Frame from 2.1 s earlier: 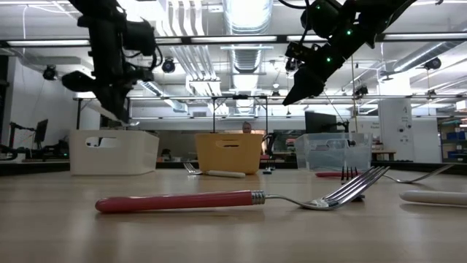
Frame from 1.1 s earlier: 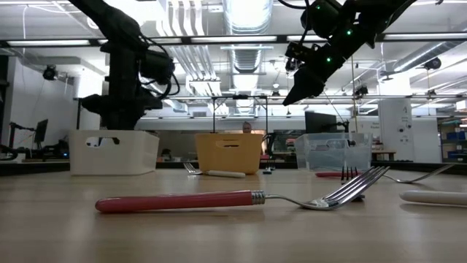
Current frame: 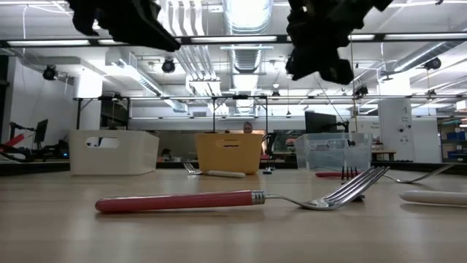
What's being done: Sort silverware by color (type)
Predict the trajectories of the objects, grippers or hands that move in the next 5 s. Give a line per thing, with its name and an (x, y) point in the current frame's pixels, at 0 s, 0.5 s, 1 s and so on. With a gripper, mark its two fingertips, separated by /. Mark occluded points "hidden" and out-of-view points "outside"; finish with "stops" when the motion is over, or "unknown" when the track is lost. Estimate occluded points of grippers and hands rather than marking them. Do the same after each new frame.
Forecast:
red-handled fork: hidden hidden hidden hidden hidden hidden (421, 88) (349, 95) (277, 102) (220, 111) (223, 127)
robot's left gripper: (178, 47)/(175, 48) (164, 34)/(163, 34) (166, 25)/(165, 26) (166, 23)/(165, 24) (167, 22)/(166, 23) (168, 19)/(166, 19) (171, 10)/(170, 10) (171, 10)/(170, 9) (168, 6)/(167, 6) (168, 7)/(167, 7) (168, 10)/(167, 10)
robot's right gripper: (291, 75)/(293, 79) (383, 110)/(386, 111) outside outside outside outside (322, 53)/(322, 54) outside (207, 57)/(207, 56) (212, 90)/(213, 90) (212, 108)/(212, 108)

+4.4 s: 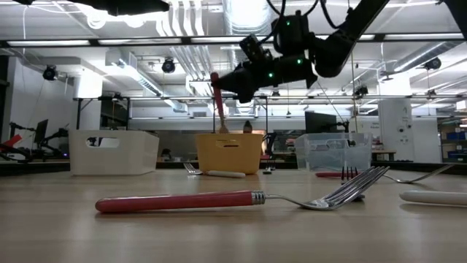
red-handled fork: (220, 108) (222, 124) (224, 133) (225, 134) (225, 134) (225, 134) (226, 134) hidden hidden hidden hidden
robot's left gripper: (168, 7)/(167, 7) (168, 10)/(167, 10) (168, 10)/(167, 10) (168, 12)/(167, 12) (168, 12)/(167, 13) (168, 12)/(167, 13) (168, 12)/(167, 13) (169, 4)/(168, 2) (175, 38)/(176, 33) (202, 39)/(204, 35) (231, 75)/(234, 73)
robot's right gripper: (211, 84)/(212, 84) (212, 106)/(212, 106) (214, 113)/(214, 112) (215, 109)/(216, 108) (216, 111)/(216, 110) (215, 112)/(216, 110) (221, 117)/(222, 116) (222, 111)/(223, 110) (251, 77)/(253, 78) (295, 61)/(295, 64) (300, 73)/(299, 74)

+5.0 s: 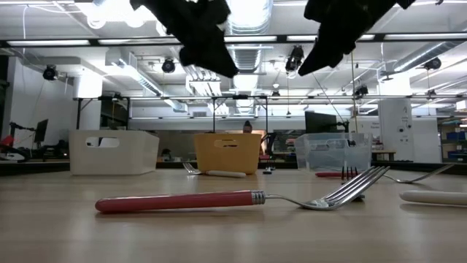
robot's left gripper: (231, 75)/(234, 73) (233, 111)/(237, 110) (226, 140)/(232, 139) (226, 152)/(234, 152) (224, 159)/(232, 160) (224, 160)/(231, 160) (225, 160)/(227, 160) (227, 155)/(228, 155) (217, 154)/(224, 154) (221, 156)/(230, 155) (220, 168)/(228, 168)
robot's right gripper: (300, 73)/(299, 74) (299, 74)/(299, 74) (293, 52)/(294, 52) (292, 51)/(294, 51) (291, 57)/(292, 57) stops

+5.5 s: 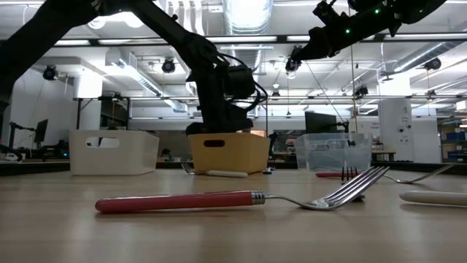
red-handled fork: hidden hidden (209, 88) (215, 67) (217, 70) (223, 73) (228, 76) (239, 83) (231, 104) hidden hidden
robot's left gripper: (223, 163)/(225, 163) (222, 144)/(224, 145) (209, 93)/(211, 94) (214, 73)/(216, 72) (214, 79)/(217, 79) (229, 78)/(231, 78) (230, 80)/(233, 80) (225, 68)/(232, 66) (207, 48)/(208, 44) (190, 44)/(191, 40) (191, 47)/(192, 43)
robot's right gripper: (291, 59)/(293, 59) (291, 59)/(292, 59) (276, 80)/(277, 82) (246, 76)/(249, 82) (236, 47)/(242, 57) (231, 58)/(237, 66) (235, 62)/(235, 62) (235, 68)/(235, 68) (222, 90)/(222, 90) (221, 122)/(221, 122) (221, 130)/(221, 131)

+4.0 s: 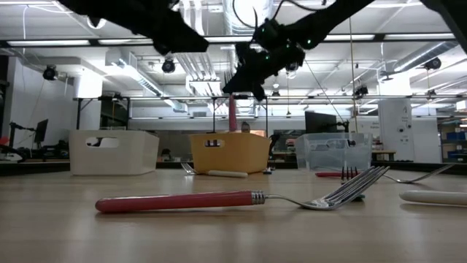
yellow plastic bin: (229, 153) (229, 153) (229, 153) (229, 153) (229, 153) (229, 153) (229, 153) (220, 153) stops
robot's left gripper: (207, 48)/(208, 44) (190, 44)/(191, 40) (191, 47)/(192, 43) (191, 49)/(192, 45) (198, 62)/(200, 59) (207, 67)/(209, 65) (208, 70)/(210, 68) (208, 71)/(210, 69) (208, 69)/(210, 66) (211, 62)/(213, 58) (211, 64)/(214, 55)
robot's right gripper: (222, 90)/(222, 90) (221, 122)/(221, 122) (221, 130)/(221, 131) (220, 125)/(224, 129) (249, 117)/(251, 120) (267, 130)/(269, 130) (267, 140)/(268, 140) (254, 141)/(256, 140) (265, 119)/(268, 119) (264, 69)/(267, 72) (306, 48)/(308, 54)

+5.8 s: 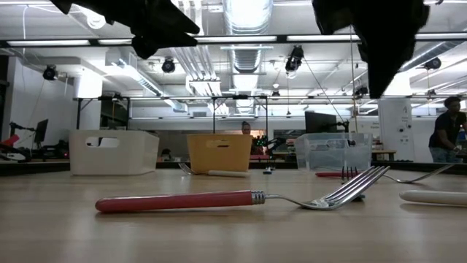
red-handled fork: (382, 175) (382, 175) (382, 175) (382, 175) (382, 175) (381, 175) (371, 166) (335, 133) (287, 98) (263, 103) (254, 99)
robot's left gripper: (196, 43)/(198, 33) (196, 41)/(197, 31) (196, 41)/(197, 31) (196, 41)/(197, 31) (196, 41)/(197, 31) (196, 40)/(197, 30) (200, 45)/(202, 36) (205, 61)/(207, 54) (233, 66)/(238, 59) (239, 99)/(242, 94) (236, 113)/(238, 110)
robot's right gripper: (378, 95)/(378, 98) (407, 142)/(407, 142) (412, 159)/(412, 157) (410, 162)/(412, 159) (383, 172)/(388, 167) (378, 192)/(382, 189) (371, 184)/(371, 184) (333, 110)/(333, 110) (282, 92)/(282, 91) (270, 106)/(269, 104) (264, 101)/(263, 100)

